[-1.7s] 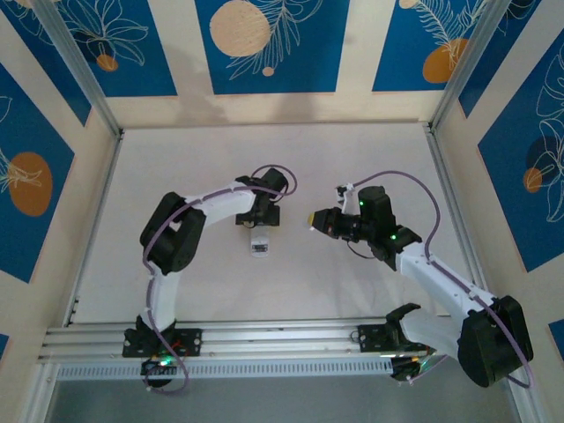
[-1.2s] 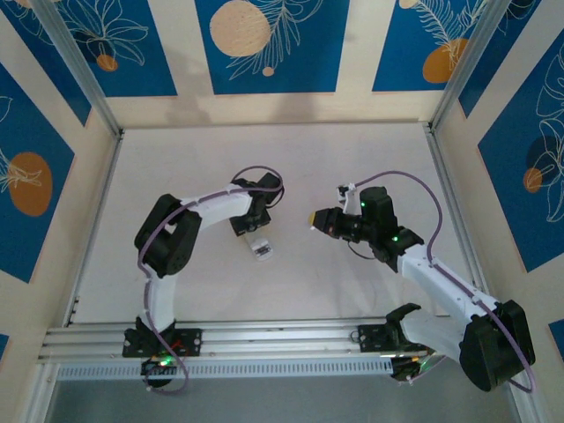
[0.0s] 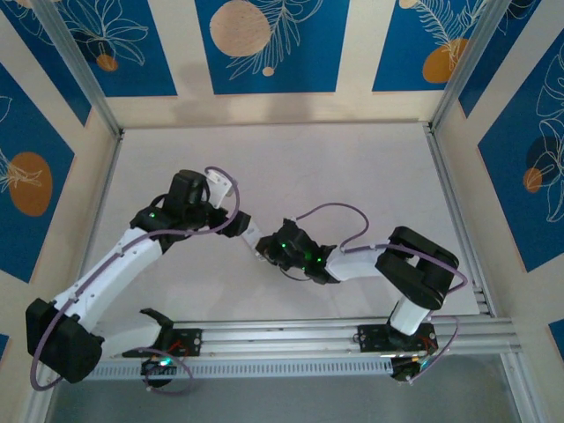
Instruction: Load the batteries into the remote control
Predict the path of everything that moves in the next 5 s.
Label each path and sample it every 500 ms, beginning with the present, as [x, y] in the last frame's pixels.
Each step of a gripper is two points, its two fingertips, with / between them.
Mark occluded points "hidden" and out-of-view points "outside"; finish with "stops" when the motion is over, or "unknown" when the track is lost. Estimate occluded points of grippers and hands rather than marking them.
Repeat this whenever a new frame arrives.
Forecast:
robot's right gripper: [258, 245]/[260, 246] [260, 241]/[262, 242] [260, 245]/[261, 246] [264, 246]/[266, 248] [271, 249]/[275, 255] [275, 247]/[284, 257] [270, 240]/[285, 234] [275, 274]/[291, 254] [271, 273]/[286, 252] [268, 263]/[282, 244] [264, 262]/[274, 248]

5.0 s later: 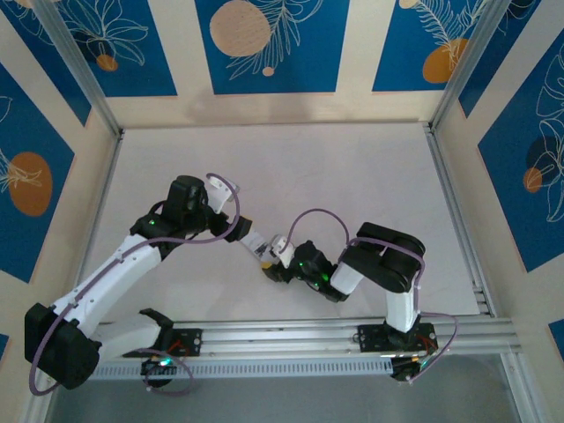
robot's right gripper: [264, 262]/[274, 248] [267, 262]/[276, 250] [270, 263]/[278, 252] [267, 256]/[276, 246] [267, 254]/[277, 245] [264, 252]/[274, 243] [263, 251]/[273, 242] [261, 251]/[271, 241] stops

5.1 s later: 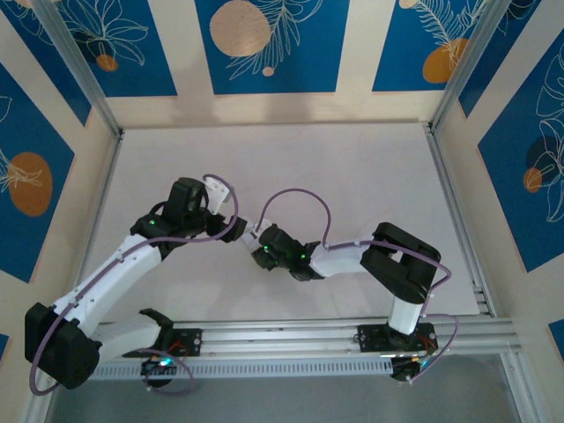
robot's left gripper: [214, 205]/[241, 221] [214, 205]/[241, 221] [214, 205]/[241, 221] [214, 205]/[241, 221] [212, 206]/[241, 219] [226, 207]/[251, 202] [234, 230]/[256, 222] [237, 232]/[252, 224] stops
robot's right gripper: [258, 251]/[268, 242] [258, 250]/[269, 242] [257, 250]/[270, 242] [251, 250]/[266, 240] [256, 246]/[272, 238] [282, 240]/[302, 241] [294, 244]/[314, 246] [293, 248]/[313, 251] [263, 248]/[279, 251] [255, 256]/[256, 256] [254, 257]/[255, 257]

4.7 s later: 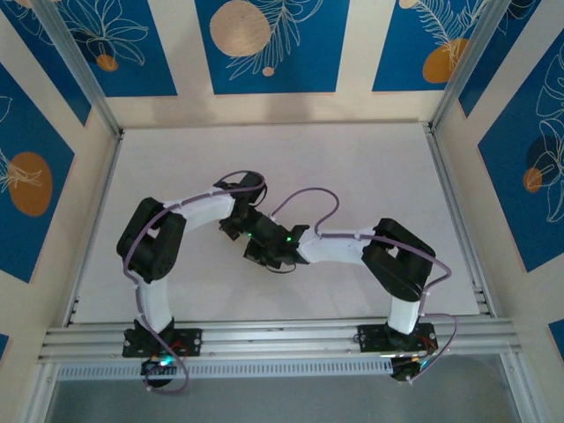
robot's right gripper: [252, 254]/[253, 254] [254, 256]/[254, 256] [254, 252]/[254, 252] [263, 246]/[270, 249] [265, 245]/[277, 253] [266, 250]/[276, 258] [267, 249]/[276, 254] [270, 248]/[278, 253] [271, 246]/[280, 250] [271, 248]/[284, 254] [272, 258]/[284, 265]

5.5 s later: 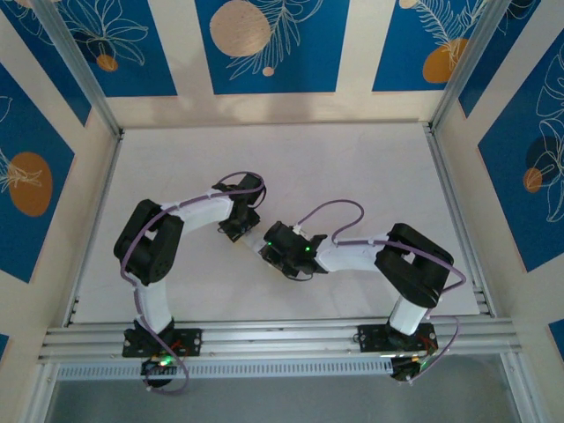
robot's left gripper: [238, 235]/[250, 226] [238, 235]/[250, 226] [238, 235]/[250, 226] [238, 235]/[250, 226] [238, 235]/[250, 226] [236, 238]/[252, 227] [232, 239]/[253, 226] [213, 217]/[240, 205] [214, 219]/[242, 212] [218, 215]/[245, 209] [218, 215]/[245, 209]
robot's right gripper: [269, 255]/[278, 261] [271, 252]/[280, 258] [269, 249]/[278, 256] [271, 250]/[282, 257] [265, 258]/[278, 257] [266, 260]/[280, 258] [265, 263]/[280, 257] [270, 268]/[286, 254] [272, 274]/[284, 258] [270, 272]/[281, 256] [270, 266]/[277, 255]

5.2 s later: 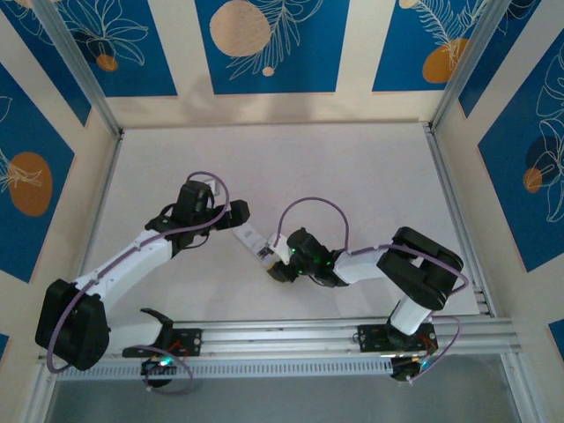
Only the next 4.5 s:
white battery cover: [271, 260] [272, 259] [267, 253] [264, 250] stops
robot's left gripper: [217, 216]/[244, 209] [216, 217]/[244, 211] [216, 217]/[244, 211] [217, 217]/[244, 211] [209, 218]/[236, 209] [200, 221]/[227, 209] stops
robot's right gripper: [270, 267]/[277, 256] [271, 261]/[280, 252] [267, 257]/[276, 249] [267, 254]/[276, 247] [263, 256]/[274, 249] stops

